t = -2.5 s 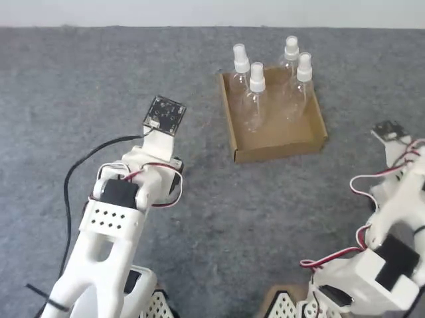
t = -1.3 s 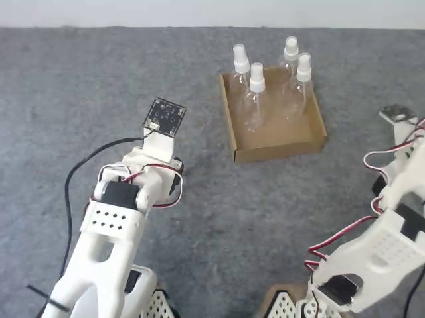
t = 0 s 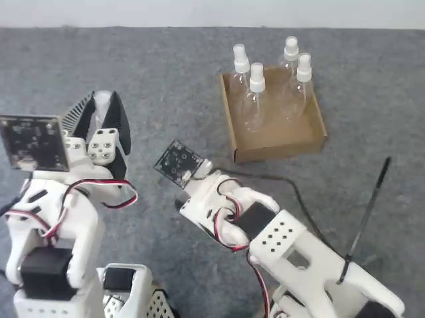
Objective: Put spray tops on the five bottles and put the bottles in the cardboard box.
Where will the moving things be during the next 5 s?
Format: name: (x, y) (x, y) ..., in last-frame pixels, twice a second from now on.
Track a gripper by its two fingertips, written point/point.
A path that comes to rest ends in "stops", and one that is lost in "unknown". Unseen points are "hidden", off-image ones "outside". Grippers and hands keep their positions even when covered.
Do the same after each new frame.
white spray top: (104, 111) (117, 102) (141, 111) (145, 118) (159, 145) (174, 172) (174, 172) (175, 172) (176, 172) (180, 172) (184, 170)
left gripper: (94, 91)/(115, 91) (104, 81)/(124, 79) (131, 92)/(149, 91) (135, 100)/(153, 99) (150, 107)/(170, 108) (164, 113)/(188, 117) (157, 116)/(182, 120) (151, 119)/(176, 123) (146, 124)/(171, 127) (149, 132)/(172, 136) (131, 129)/(154, 132)
right gripper: (176, 201)/(194, 182) (166, 197)/(185, 178) (165, 195)/(185, 176) (165, 191)/(187, 172) (166, 192)/(186, 171) (167, 194)/(186, 170) (167, 194)/(186, 170) (167, 194)/(186, 170) (167, 194)/(187, 169) (167, 193)/(187, 169) (170, 186)/(192, 166)

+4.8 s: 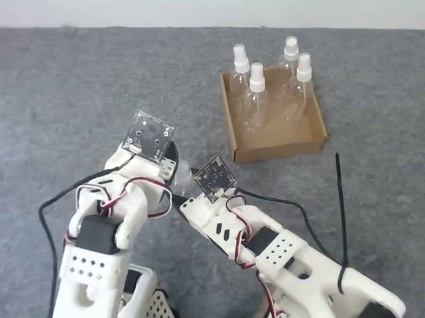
white spray top: (183, 172) (207, 143) (263, 89) (295, 70) (290, 76) (288, 83) stops
clear plastic bottle: (191, 193) (213, 165) (264, 115) (291, 96) (286, 102) (284, 108) stops
clear bottle with spray top: (299, 89) (299, 89) (299, 89) hidden (300, 87) (301, 87) (303, 84) stops
left gripper: (150, 136)/(173, 141) (124, 129)/(144, 131) (129, 135)/(144, 135) stops
right gripper: (167, 192)/(188, 168) (193, 158)/(218, 143) (246, 105)/(275, 99) (275, 82)/(304, 81) (271, 88)/(299, 86) (269, 95)/(297, 93) (270, 97)/(298, 95) (272, 96)/(299, 95) (272, 96)/(300, 95) (272, 97)/(302, 95) (272, 97)/(304, 95)

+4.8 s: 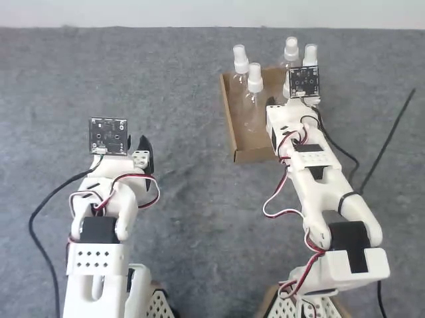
white spray top: (290, 85) hidden hidden hidden hidden (297, 104) stops
clear plastic bottle: (285, 111) hidden hidden hidden hidden (292, 126) stops
clear bottle with spray top: (304, 81) (301, 87) (301, 91) stops
left gripper: (129, 135)/(143, 135) (129, 135)/(143, 135) (129, 135)/(143, 135) (124, 137)/(138, 137) (117, 139)/(131, 139) (114, 149)/(128, 149) (120, 169)/(133, 169) (125, 189)/(137, 189) (127, 196)/(138, 196) stops
right gripper: (272, 97)/(302, 95) (274, 99)/(307, 96) (279, 89)/(314, 87) (284, 101)/(318, 99) (287, 133)/(321, 131) (289, 161)/(321, 159) (290, 185)/(317, 181) (291, 208)/(313, 203) (291, 216)/(311, 210) stops

